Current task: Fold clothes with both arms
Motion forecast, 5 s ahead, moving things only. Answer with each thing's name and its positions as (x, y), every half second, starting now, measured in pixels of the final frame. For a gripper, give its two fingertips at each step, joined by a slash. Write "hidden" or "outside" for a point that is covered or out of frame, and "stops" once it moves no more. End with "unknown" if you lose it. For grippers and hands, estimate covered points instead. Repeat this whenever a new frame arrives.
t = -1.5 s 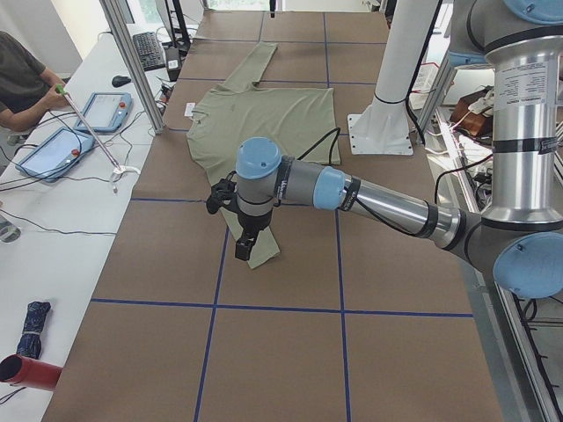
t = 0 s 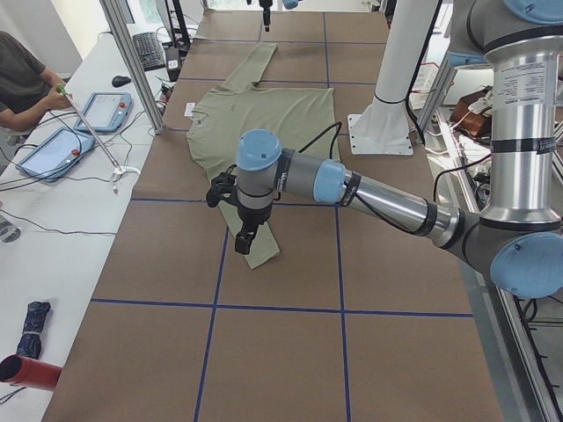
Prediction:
robot's right gripper: (270, 33)/(271, 26) (261, 40)/(264, 34) (258, 44)/(262, 38) (260, 47)/(263, 42) (262, 47)/(265, 42) (263, 48)/(266, 43) (264, 46)/(265, 46) (260, 43)/(260, 42) (253, 52)/(253, 51) (245, 104)/(245, 104) (242, 139)/(243, 139)

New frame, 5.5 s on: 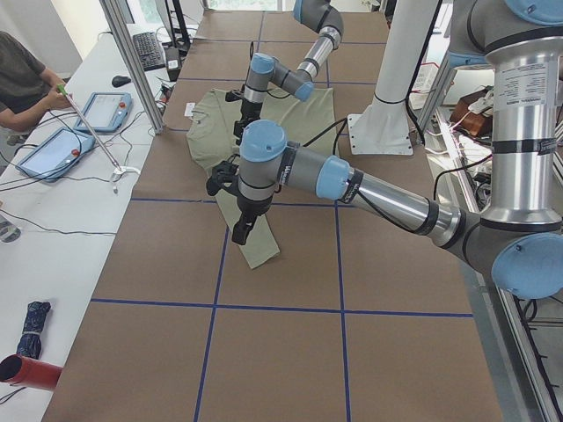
olive green long-sleeve shirt: (258, 142) (258, 142) (258, 142) (258, 142) (258, 142) (258, 142) (258, 141) (259, 138) (261, 131) (262, 126) (263, 126)
robot's left gripper: (243, 241)/(257, 215) (237, 255)/(245, 228) (238, 270)/(243, 245) (248, 267)/(251, 245) (252, 268)/(256, 249) (254, 269)/(257, 252) (254, 252)/(254, 250) (256, 179)/(256, 178) (251, 100)/(251, 99) (246, 75)/(246, 74) (247, 80)/(245, 69)
robot's right gripper: (239, 145)/(247, 141) (241, 120)/(253, 117) (248, 69)/(258, 67) (251, 50)/(259, 48) (252, 49)/(260, 47) (251, 48)/(259, 46) (251, 46)/(259, 44) (251, 36)/(259, 34) (257, 26)/(263, 24) stops

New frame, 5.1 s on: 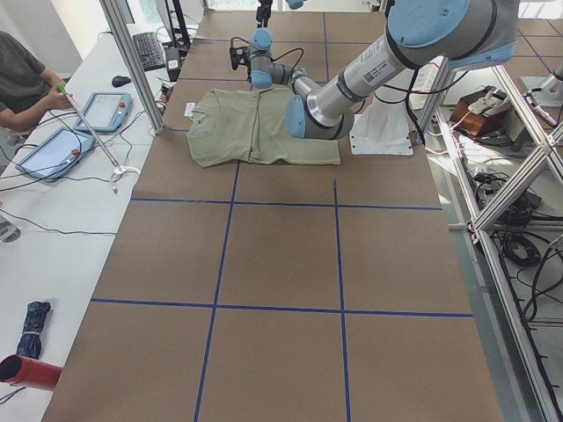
robot's left gripper: (249, 79)/(247, 66) (269, 98)/(268, 79) (285, 117)/(286, 98) (289, 122)/(289, 103) (291, 123)/(290, 104) (291, 123)/(291, 104) (294, 127)/(293, 107) (318, 133)/(313, 114) (340, 150)/(332, 134) (342, 161)/(335, 148) (342, 164)/(336, 153)
robot's right gripper: (260, 31)/(266, 29) (270, 58)/(276, 54) (305, 82)/(312, 78) (323, 87)/(331, 82) (327, 90)/(336, 85) (328, 92)/(336, 88) (332, 92)/(333, 91) (331, 90)/(331, 90) stops

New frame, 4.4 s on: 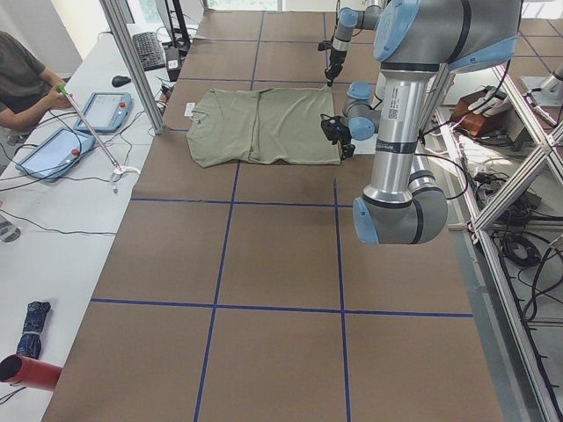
olive green long-sleeve shirt: (263, 127) (263, 127) (263, 127) (269, 125) (276, 124) (276, 124) (264, 126) (251, 127) (245, 128) stops
robot's left gripper: (342, 161)/(334, 147) (342, 164)/(336, 152) (339, 160)/(338, 159) (340, 152)/(340, 151) (360, 140)/(360, 139) (346, 124)/(346, 124) (291, 125)/(291, 125) (241, 142)/(241, 142) (216, 156)/(216, 155) (208, 163)/(208, 161) (209, 159)/(207, 148)
robot's right gripper: (329, 87)/(329, 87) (329, 87)/(329, 87) (329, 87)/(329, 87) (330, 86)/(330, 86) (342, 82)/(342, 82) (336, 68)/(336, 68) (292, 69)/(292, 69) (255, 70)/(255, 70) (235, 77)/(235, 77) (227, 85)/(227, 84) (231, 84)/(235, 81)

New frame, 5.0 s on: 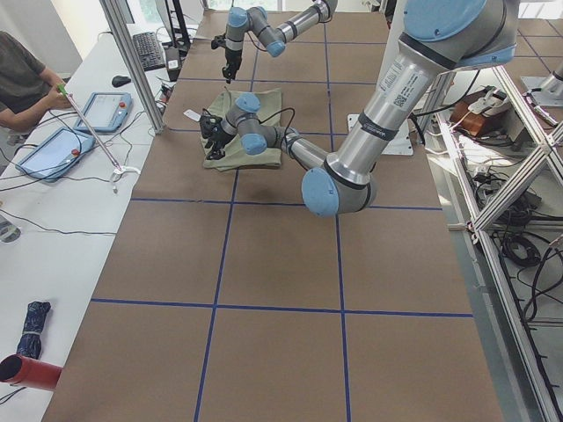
olive green long-sleeve shirt: (244, 128) (244, 128) (244, 128) (244, 128) (244, 128) (257, 123) (280, 115) (302, 107) stops
robot's left gripper: (209, 159)/(207, 149) (215, 154)/(213, 142) (216, 152)/(214, 141) (217, 151)/(215, 140) (218, 151)/(216, 140) (231, 146)/(229, 135) (267, 134)/(264, 121) (285, 135)/(281, 122) (293, 144)/(288, 131) (297, 149)/(293, 139) (297, 147)/(295, 141)
robot's right gripper: (230, 84)/(234, 81) (258, 86)/(265, 82) (269, 88)/(277, 85) (274, 93)/(281, 91) (278, 92)/(279, 91) (298, 81)/(299, 80) (334, 80)/(335, 80) (365, 84)/(365, 83) (354, 83)/(360, 77) (306, 75)/(316, 71) (289, 74)/(299, 70)

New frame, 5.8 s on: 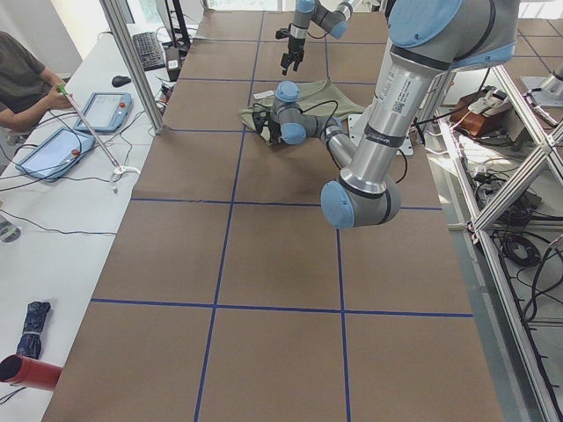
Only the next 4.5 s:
olive green long-sleeve shirt: (300, 109) (280, 119) (262, 128) (261, 129) (261, 129) (261, 129) (262, 129) (264, 128) stops
robot's left gripper: (273, 142)/(273, 141) (225, 139)/(225, 139) (202, 139)/(201, 136) (218, 142)/(216, 128) (222, 143)/(220, 129) stops
robot's right gripper: (285, 76)/(295, 73) (284, 77)/(294, 73) (284, 79)/(294, 76) (288, 93)/(297, 88) (305, 106)/(303, 97) (313, 108)/(305, 100) (313, 110)/(308, 106) (309, 107)/(309, 106) (317, 101)/(317, 100) (322, 103)/(321, 101)

